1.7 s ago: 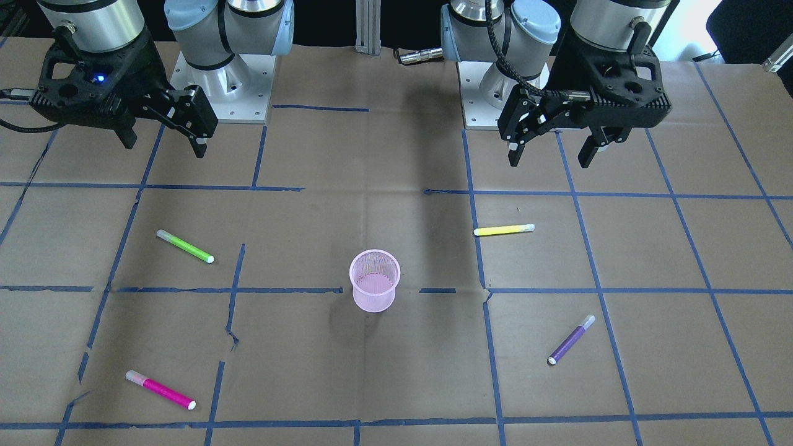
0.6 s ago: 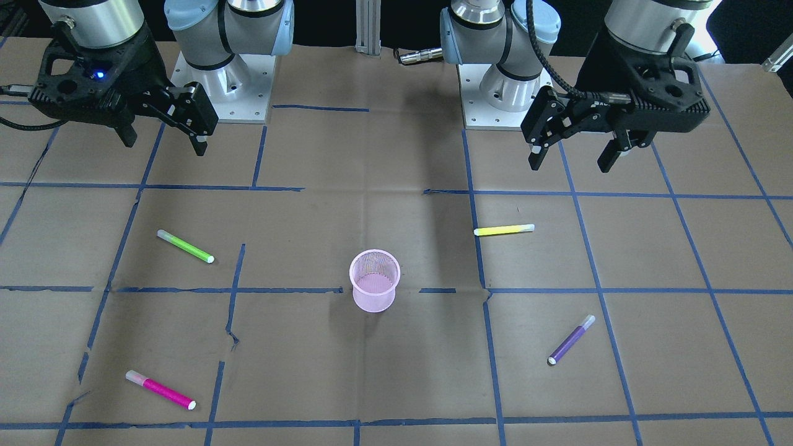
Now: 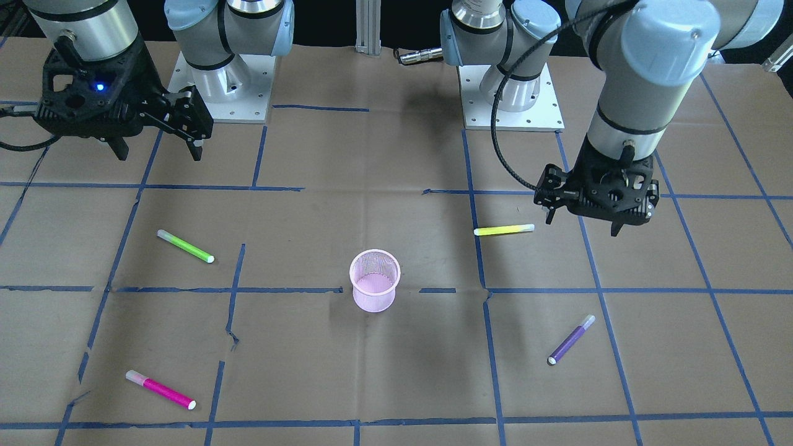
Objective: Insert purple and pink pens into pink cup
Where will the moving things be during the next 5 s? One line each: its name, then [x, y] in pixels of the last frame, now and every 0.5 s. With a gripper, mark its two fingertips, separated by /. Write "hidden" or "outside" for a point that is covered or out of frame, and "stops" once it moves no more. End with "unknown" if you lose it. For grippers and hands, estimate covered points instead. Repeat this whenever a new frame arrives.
robot's left gripper: [609, 232]/[549, 220] [593, 278]/[541, 261] [593, 327]/[545, 304] [597, 360]/[553, 331] [586, 351]/[547, 320] [580, 357]/[545, 324] [571, 352]/[551, 332] [562, 348]/[556, 342] [556, 344]/[549, 337] [494, 312]/[488, 304] [429, 280]/[423, 272]
robot's right gripper: [197, 160]/[130, 159] [156, 189]/[87, 215] [112, 247]/[45, 293] [97, 319]/[36, 379] [123, 336]/[77, 394] [142, 347]/[106, 400] [151, 356]/[118, 407] [169, 370]/[138, 420] [184, 383]/[153, 434] [178, 381]/[147, 432] [179, 380]/[147, 431]

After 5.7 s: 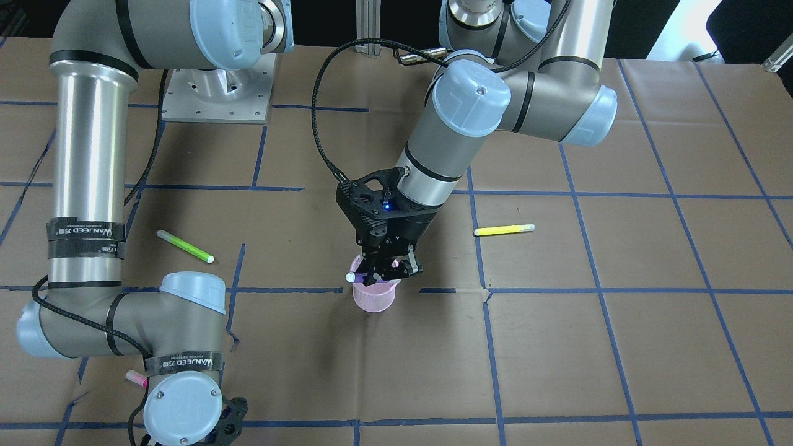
pink pen: [161, 389] [157, 394] [152, 400] [144, 383] [134, 358] [128, 326] [146, 254] [187, 213] [237, 185] [288, 156] [360, 190]
robot's left gripper: [365, 282]/[360, 275] [351, 280]/[346, 273] [355, 277]/[351, 270] [359, 281]/[355, 274] [371, 289]/[351, 261] [416, 272]/[380, 236] [474, 231]/[431, 196] [503, 205]/[455, 172] [547, 182]/[488, 161] [568, 169]/[505, 164] [567, 180]/[504, 176]
robot's right gripper: [184, 383]/[156, 428] [169, 397]/[158, 414] [164, 402]/[159, 411] [152, 404]/[146, 414] [142, 383]/[136, 393] [133, 324]/[128, 336] [159, 239]/[156, 250] [206, 148]/[203, 157] [236, 126]/[233, 134] [310, 149]/[307, 157] [377, 184]/[374, 192]

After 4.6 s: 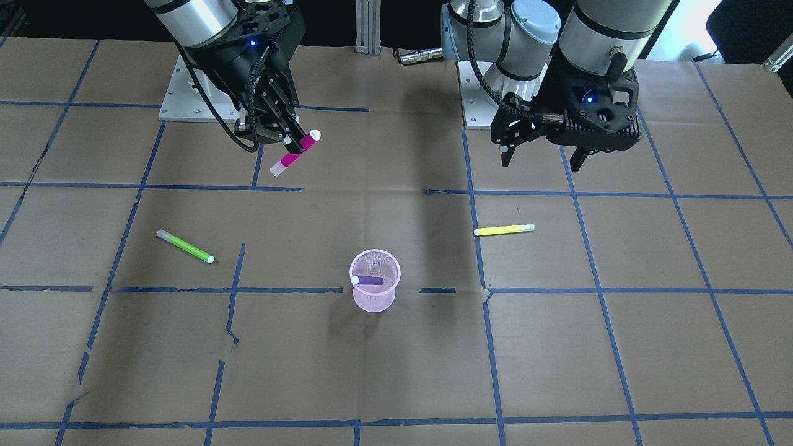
pink pen: [295, 152] [371, 196] [386, 234] [385, 255] [380, 270] stops
robot's right gripper: [319, 153]/[316, 161] [383, 189]/[380, 197] [394, 224]/[391, 232] [391, 248]/[389, 255] [390, 245]/[385, 258] [408, 222]/[386, 268] [369, 217]/[329, 258] [278, 185]/[220, 206] [213, 143]/[150, 142] [208, 136]/[146, 127] [208, 141]/[147, 131]

